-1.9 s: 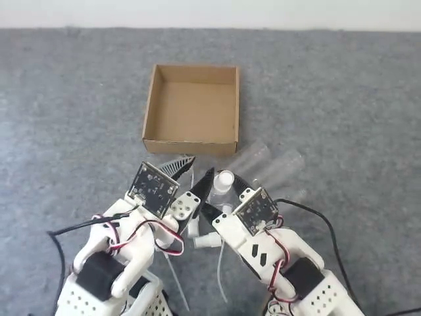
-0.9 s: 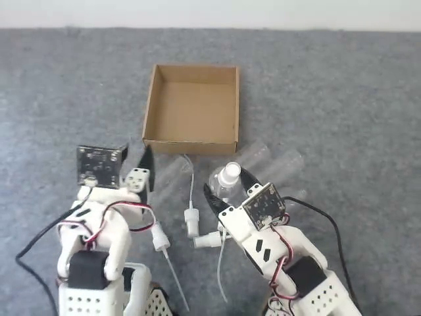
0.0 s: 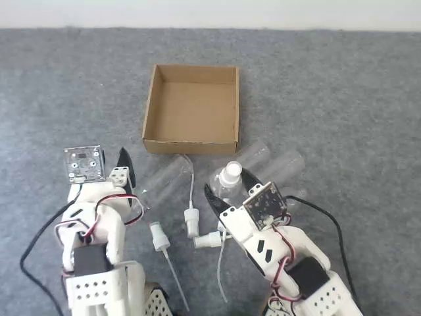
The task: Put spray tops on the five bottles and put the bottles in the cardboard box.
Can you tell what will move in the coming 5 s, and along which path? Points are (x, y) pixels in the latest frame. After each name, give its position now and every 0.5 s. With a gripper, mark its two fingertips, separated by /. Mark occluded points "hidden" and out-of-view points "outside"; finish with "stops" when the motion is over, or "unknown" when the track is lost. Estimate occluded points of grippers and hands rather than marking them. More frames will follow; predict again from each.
clear bottle with spray top: (226, 180) (233, 171) (220, 146) (202, 130) (182, 111) (170, 83) (164, 70) (169, 68) (173, 69) (176, 64) (174, 65)
left gripper: (102, 149)/(122, 147) (103, 151)/(124, 149) (103, 151)/(123, 149) (97, 151)/(118, 148) (89, 150)/(109, 146) stops
right gripper: (205, 183)/(236, 166) (207, 169)/(233, 149) (196, 148)/(232, 130) (181, 136)/(212, 113) (164, 118)/(191, 96) (155, 88)/(181, 72) (148, 77)/(174, 64) (152, 72)/(179, 62) (157, 74)/(183, 65) (162, 78)/(186, 69) (161, 79)/(186, 70)

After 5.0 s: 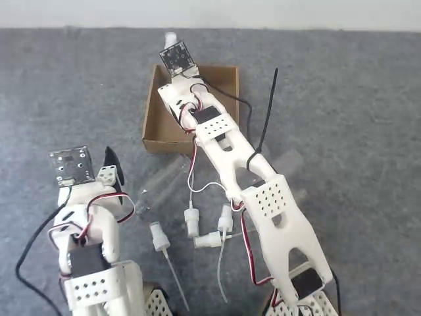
left gripper: (87, 150)/(107, 146) (87, 150)/(107, 146) (87, 150)/(107, 146) (87, 150)/(107, 146) (87, 150)/(107, 146) (86, 150)/(107, 144) (86, 149)/(107, 144) (83, 150)/(103, 145) (80, 151)/(99, 146) stops
right gripper: (161, 79)/(186, 70) (165, 86)/(188, 77) (164, 86)/(189, 77) (164, 86)/(190, 77) (163, 88)/(191, 78) (163, 93)/(193, 81) (163, 103)/(193, 89) (171, 117)/(202, 102) (183, 132)/(212, 117) (198, 158)/(225, 139) (218, 187)/(237, 162)

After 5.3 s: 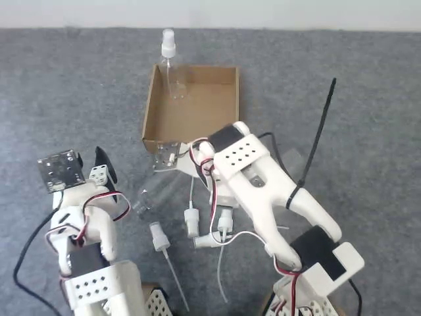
clear bottle without top: (278, 171) (278, 171) (301, 190) (297, 187) hidden (303, 191) stops
right gripper: (228, 194)/(239, 165) (232, 194)/(241, 165) (245, 196)/(251, 167) (247, 192)/(254, 165) (248, 192)/(254, 165) (267, 195)/(267, 166) (276, 194)/(271, 164) (274, 198)/(270, 168) (267, 196)/(266, 166) (266, 195)/(266, 165) (262, 196)/(268, 166)

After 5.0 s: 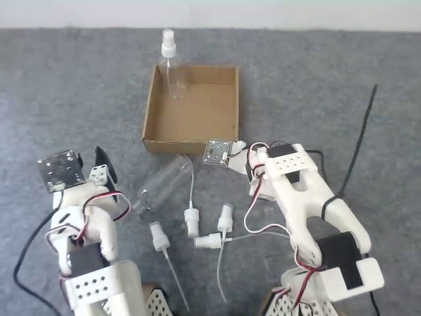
left gripper: (78, 152)/(97, 146) (78, 152)/(97, 146) (78, 152)/(97, 146) (78, 152)/(97, 146) (78, 152)/(97, 146) (78, 152)/(97, 146) (83, 151)/(103, 146) (86, 151)/(106, 146) stops
right gripper: (262, 196)/(268, 166) (260, 196)/(270, 167) (258, 199)/(269, 170) (256, 201)/(266, 171) (257, 202)/(264, 172) (260, 203)/(264, 173) (262, 204)/(264, 176) (260, 200)/(263, 174) (246, 193)/(260, 170) (222, 170)/(253, 155) (226, 168)/(258, 155)

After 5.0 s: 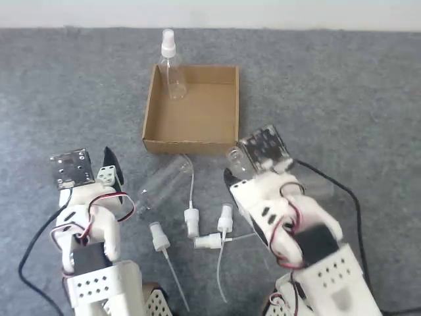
clear bottle without top: (246, 168) (250, 173) (270, 163) (270, 164) (270, 165) (270, 166) (270, 166) (270, 166) (270, 166) (270, 166) (275, 165)
left gripper: (86, 151)/(106, 146) (86, 151)/(106, 146) (85, 155)/(106, 151) (91, 168)/(113, 165) (98, 181)/(120, 179) (104, 194)/(126, 194) (128, 210)/(149, 212) (141, 220)/(161, 224) (146, 223)/(164, 227) (150, 224)/(166, 229) (166, 208)/(178, 214)
right gripper: (226, 168)/(258, 155) (229, 170)/(257, 156) (251, 153)/(280, 147) (251, 154)/(280, 149) (251, 156)/(280, 150) (251, 157)/(280, 152) (251, 157)/(280, 152) (251, 157)/(280, 152) (251, 157)/(280, 152) (251, 157)/(280, 152) (255, 155)/(285, 151)

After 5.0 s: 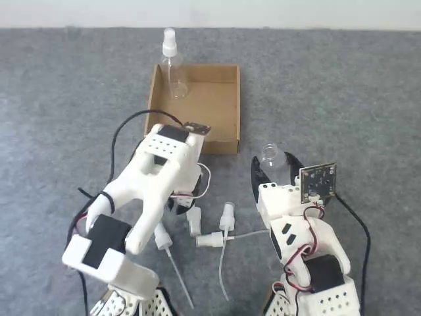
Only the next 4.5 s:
white spray top with tube: (169, 253) (169, 253) (169, 253) (169, 253) (169, 253) (165, 255) (168, 254) (171, 252) (172, 247) (171, 241)
left gripper: (166, 208)/(178, 214) (156, 213)/(169, 219) (149, 220)/(168, 221) (147, 229)/(178, 220) (148, 233)/(185, 220) (148, 234)/(167, 228) (153, 233)/(172, 228) (156, 231)/(173, 227) (156, 226)/(170, 222) (155, 219)/(170, 216)

